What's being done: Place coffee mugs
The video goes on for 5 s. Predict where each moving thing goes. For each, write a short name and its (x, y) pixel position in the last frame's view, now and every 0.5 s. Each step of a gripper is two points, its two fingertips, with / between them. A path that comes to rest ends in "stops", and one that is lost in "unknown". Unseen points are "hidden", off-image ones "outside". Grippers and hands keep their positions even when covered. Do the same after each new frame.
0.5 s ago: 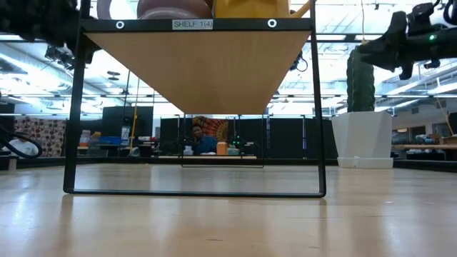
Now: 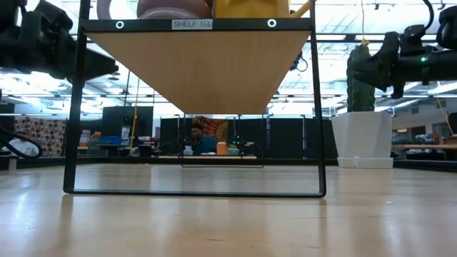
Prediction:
robot's left gripper: (117, 68)/(113, 63) (116, 64)/(114, 62) (114, 63)/(114, 63) (111, 58)/(111, 57) stops
robot's right gripper: (349, 68)/(353, 76) (345, 71)/(349, 80) (346, 67)/(345, 75) (361, 60)/(351, 71) stops

